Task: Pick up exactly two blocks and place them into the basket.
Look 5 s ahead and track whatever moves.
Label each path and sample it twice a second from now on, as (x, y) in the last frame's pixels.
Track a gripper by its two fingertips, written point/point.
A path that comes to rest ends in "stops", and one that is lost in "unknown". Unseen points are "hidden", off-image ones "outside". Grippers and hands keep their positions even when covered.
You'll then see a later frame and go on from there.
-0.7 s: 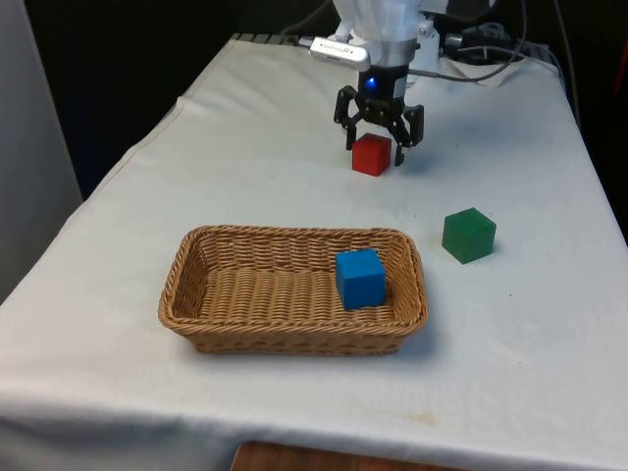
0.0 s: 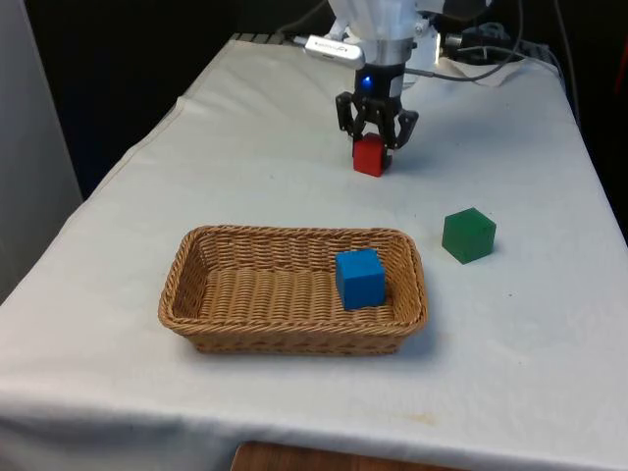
red cube: (371, 155) (376, 151) (382, 149) (389, 147) (396, 141) (390, 133) (383, 126) (363, 121) (343, 119) (328, 133) (320, 167)
robot gripper: (356, 155)/(386, 167) (361, 152)/(391, 163) (367, 150)/(398, 160) (373, 148)/(405, 158) (378, 144)/(412, 152) (371, 136)/(406, 145) (364, 129)/(399, 137) (343, 124)/(380, 135) (323, 121)/(361, 133) (306, 135)/(346, 150) (299, 168)/(338, 185)

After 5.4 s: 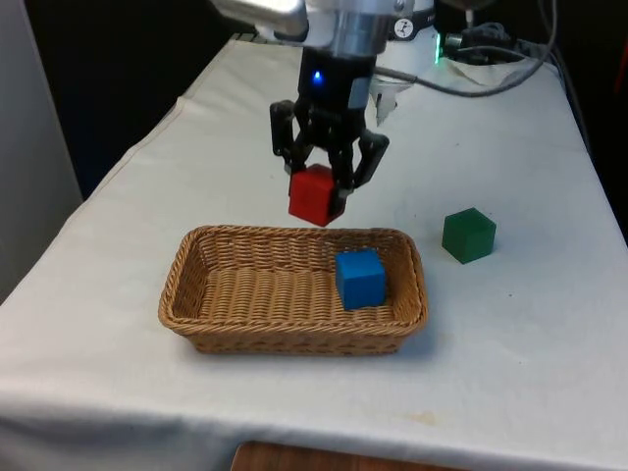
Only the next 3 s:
red cube: (316, 195) (293, 243) (270, 267) (269, 274) (267, 281) stops
robot gripper: (295, 195)/(334, 213) (274, 242)/(311, 263) (250, 265)/(286, 285) (245, 244)/(293, 269) (240, 223)/(300, 253) (253, 183)/(316, 212) (274, 144)/(342, 172)

